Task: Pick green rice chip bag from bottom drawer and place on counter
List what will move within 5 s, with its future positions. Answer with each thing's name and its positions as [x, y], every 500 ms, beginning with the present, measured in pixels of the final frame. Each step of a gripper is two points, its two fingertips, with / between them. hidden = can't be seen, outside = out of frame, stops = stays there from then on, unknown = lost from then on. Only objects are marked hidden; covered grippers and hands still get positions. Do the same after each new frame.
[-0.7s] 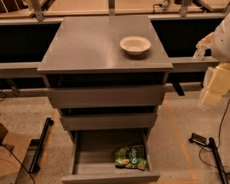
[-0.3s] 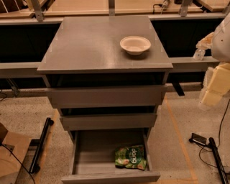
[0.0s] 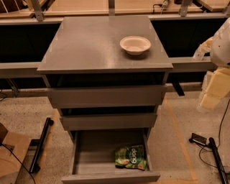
robot gripper with yellow fingers: [202, 111]/[199, 107] [203, 116]/[200, 113] [199, 121]/[195, 117] [187, 128]/[185, 124] [168, 141]/[166, 138] [166, 140]/[165, 137] [157, 140]/[156, 137] [144, 139]/[143, 137] [138, 140]/[137, 138] [132, 142]/[132, 140] [120, 145]/[120, 143]

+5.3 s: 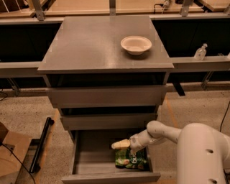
robot gripper with yellow fingers: [112, 147]/[112, 145] [111, 150]/[111, 148] [109, 151]/[110, 149] [108, 151]/[108, 149] [107, 151]/[107, 149] [107, 153]/[107, 150] [107, 154]/[108, 152] [110, 155]/[111, 152] [113, 155]/[114, 153] [116, 155]/[118, 152] [117, 155]/[118, 152]

